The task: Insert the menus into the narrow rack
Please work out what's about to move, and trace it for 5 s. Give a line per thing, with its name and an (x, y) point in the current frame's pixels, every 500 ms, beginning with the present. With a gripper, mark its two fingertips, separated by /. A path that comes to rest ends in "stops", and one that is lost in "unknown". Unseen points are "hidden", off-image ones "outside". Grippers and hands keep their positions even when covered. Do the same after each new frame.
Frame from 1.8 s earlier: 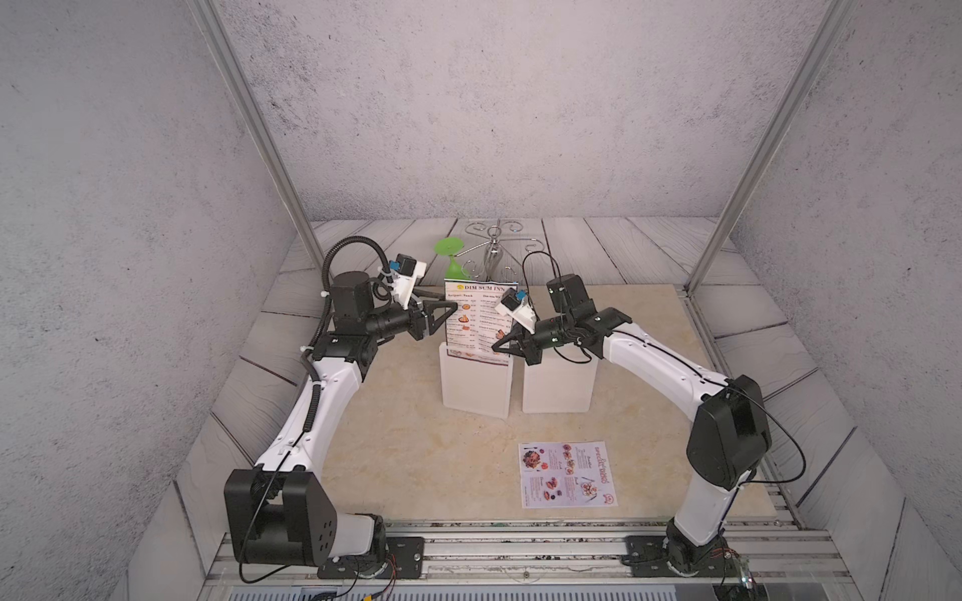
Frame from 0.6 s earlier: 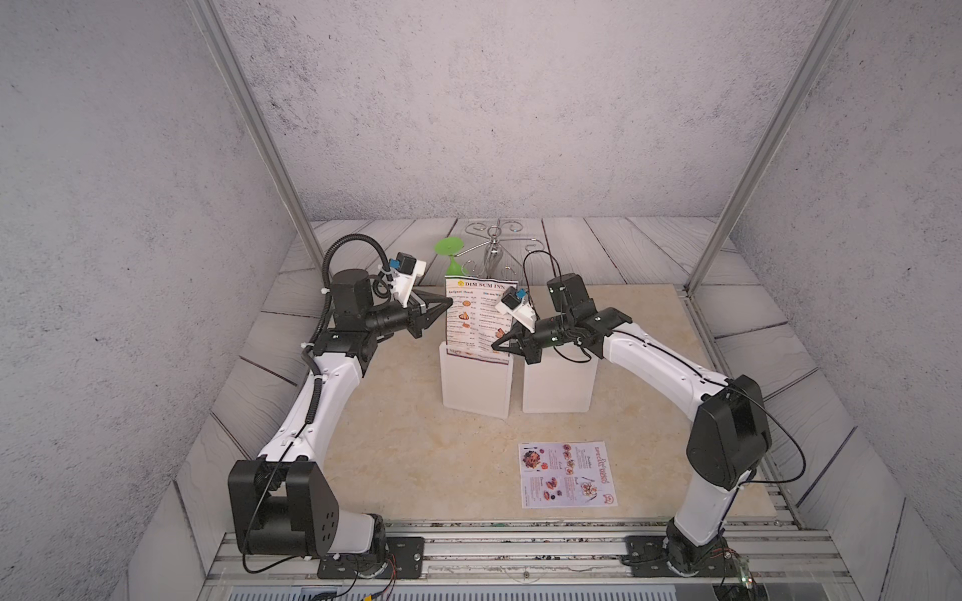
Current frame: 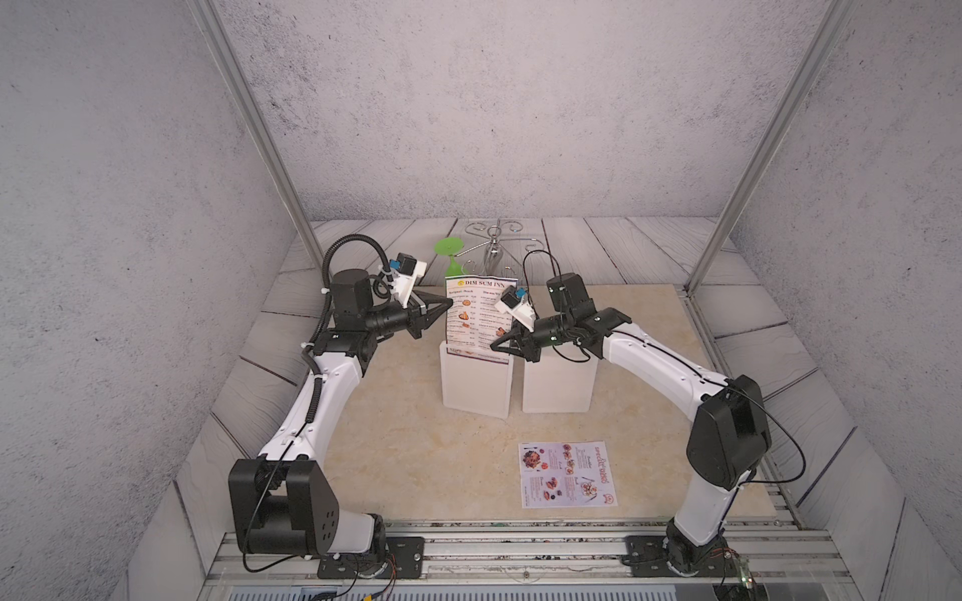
dim sum menu sheet: (481, 319) (481, 322) (481, 325) (480, 330) (479, 336) (478, 338) (478, 340) (476, 337) (475, 345) stops
robot's left gripper: (451, 300)/(452, 301) (452, 303)/(453, 304) (452, 305)/(453, 306) (451, 310)/(452, 311) (452, 317)/(453, 319) (452, 322)/(453, 323) (452, 325)/(453, 327) stops
robot's right gripper: (491, 347)/(492, 343) (492, 331)/(494, 325) (496, 307)/(500, 300) (498, 306)/(500, 301) (499, 309)/(500, 307) (500, 317)/(500, 317) (499, 318)/(499, 318) (496, 318)/(496, 317) (492, 328)/(492, 327) stops

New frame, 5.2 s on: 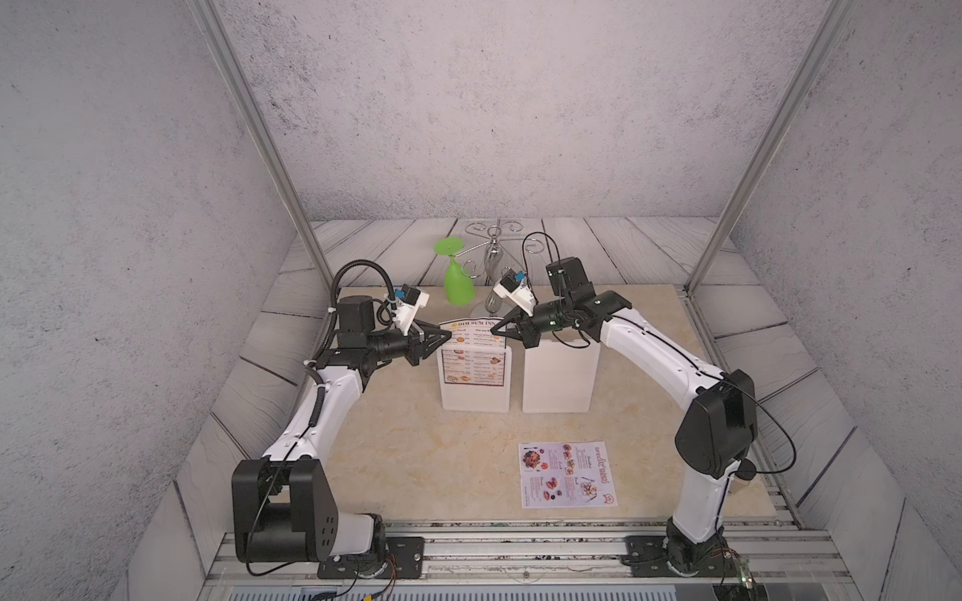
dim sum menu sheet: (473, 352) (473, 352) (475, 365) (475, 371) stops

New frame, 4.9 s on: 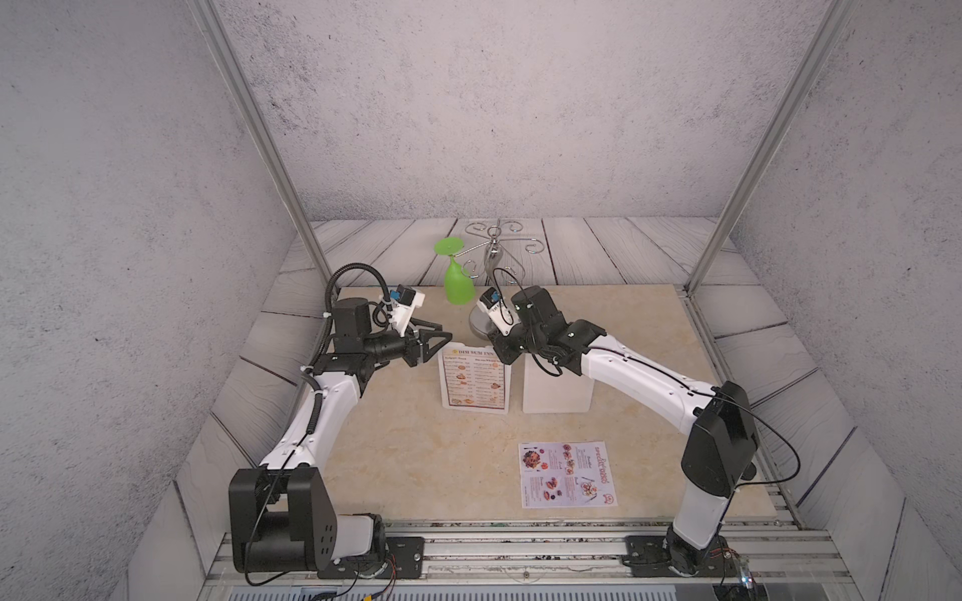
robot's left gripper: (442, 327)/(451, 335) (442, 329)/(451, 337) (442, 329)/(451, 337) (442, 329)/(451, 337) (442, 329)/(451, 337) (442, 329)/(451, 337) (442, 328)/(451, 336) (437, 319)/(448, 325) (431, 323)/(453, 327) (441, 376)/(465, 378) (455, 423)/(478, 425)
robot's right gripper: (488, 336)/(489, 335) (492, 334)/(493, 333) (494, 337)/(495, 337) (496, 339)/(497, 338) (497, 340)/(498, 339) (498, 344)/(499, 343) (498, 342)/(500, 341) (508, 333)/(517, 328) (550, 365)/(566, 356) (580, 403)/(602, 395) (583, 438)/(608, 437)

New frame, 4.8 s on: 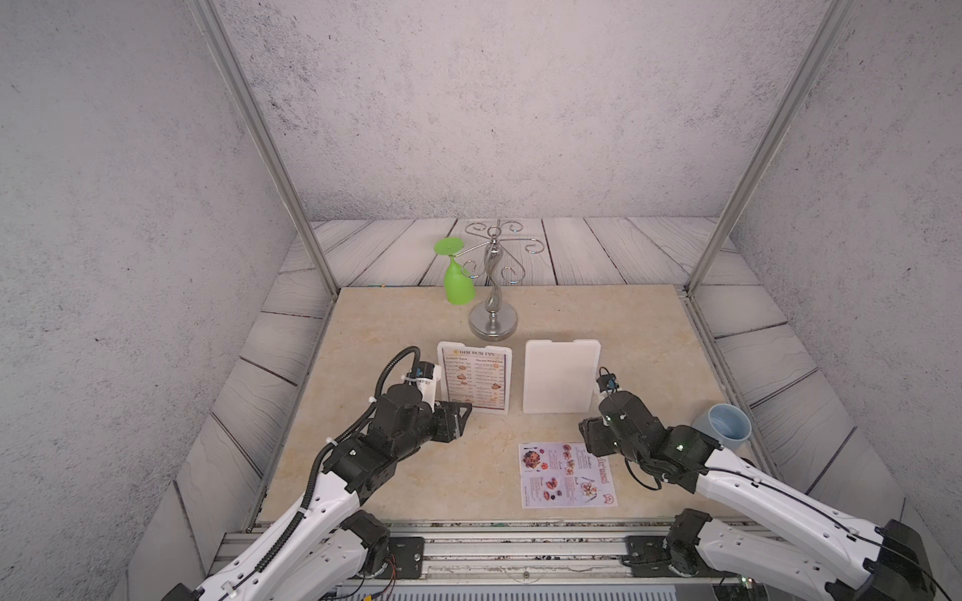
pink special menu sheet: (567, 475) (567, 475) (564, 475) (560, 475) (550, 476) (545, 476) stops
robot's left gripper: (448, 405)/(470, 406) (466, 438)/(488, 441) (477, 446)/(498, 450) (482, 449)/(502, 453) (494, 462)/(513, 467) (502, 467)/(520, 473) stops
robot's right gripper: (581, 425)/(605, 421) (588, 448)/(615, 450) (587, 461)/(614, 466) (580, 463)/(603, 469) (572, 464)/(594, 470) (568, 462)/(589, 468) (567, 462)/(587, 468) (567, 464)/(587, 469) (570, 466)/(591, 471) (566, 463)/(586, 469) (562, 460)/(581, 465)

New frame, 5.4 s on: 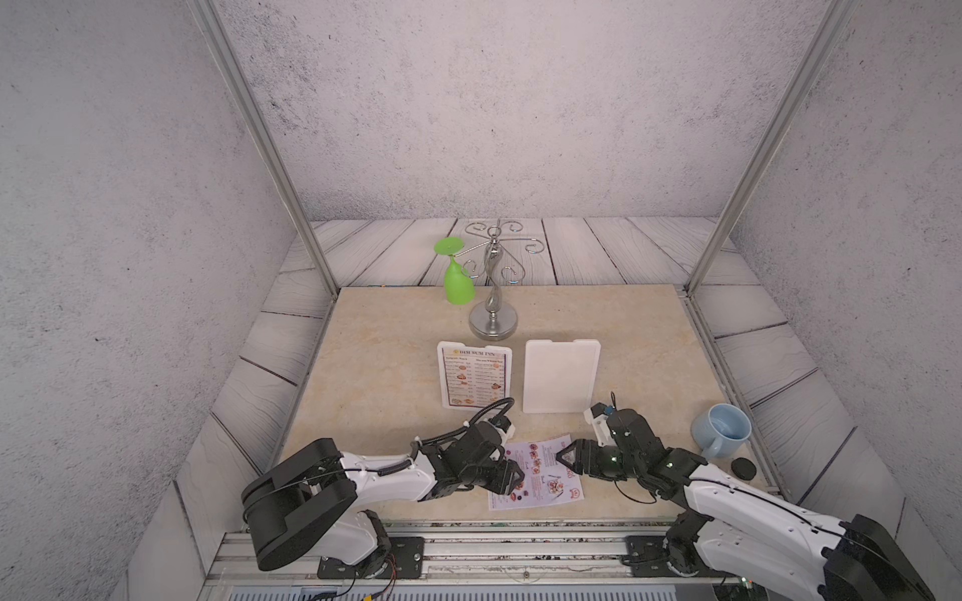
pink special menu sheet: (535, 473) (534, 472) (532, 472) (532, 472) (533, 472) (539, 448) (551, 407) (551, 377) (553, 364) (547, 355) (544, 348)
robot's left gripper: (506, 471)/(524, 477) (513, 469)/(528, 475) (517, 467)/(533, 473) (519, 467)/(534, 473) (514, 469)/(530, 476) (519, 425)/(537, 435) (495, 346)/(517, 357) (503, 318)/(520, 333) (508, 316)/(520, 337) (518, 322)/(528, 342) (523, 335)/(529, 350)
robot's right gripper: (557, 457)/(575, 462) (553, 455)/(570, 460) (552, 456)/(565, 460) (558, 459)/(563, 461) (566, 464)/(566, 464) (563, 436)/(563, 436) (571, 398)/(572, 397) (574, 363)/(574, 362) (573, 350)/(573, 349) (566, 339)/(567, 339) (565, 330)/(565, 330)

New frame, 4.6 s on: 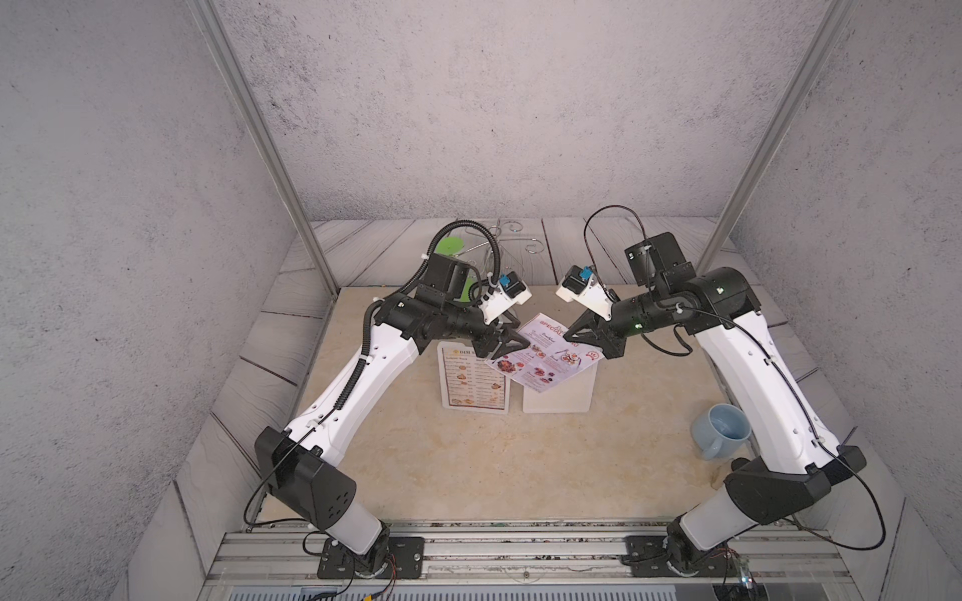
pink special menu sheet: (546, 353) (543, 346) (540, 343) (534, 340) (535, 318) (537, 293) (540, 276) (549, 278) stops
robot's left gripper: (519, 325)/(528, 345) (523, 336)/(529, 350) (525, 344)/(525, 347) (525, 342)/(525, 343) (528, 325)/(528, 325) (528, 308)/(529, 308) (529, 282)/(530, 283) (535, 283)/(535, 283) stops
robot's right gripper: (565, 337)/(565, 337) (566, 329)/(566, 328) (566, 324)/(567, 323) (563, 321)/(567, 314) (595, 280)/(615, 270) (596, 301)/(614, 291) (592, 303)/(607, 291) (582, 288)/(592, 277) (579, 288)/(584, 281) (573, 291)/(577, 285) (569, 291)/(570, 289)

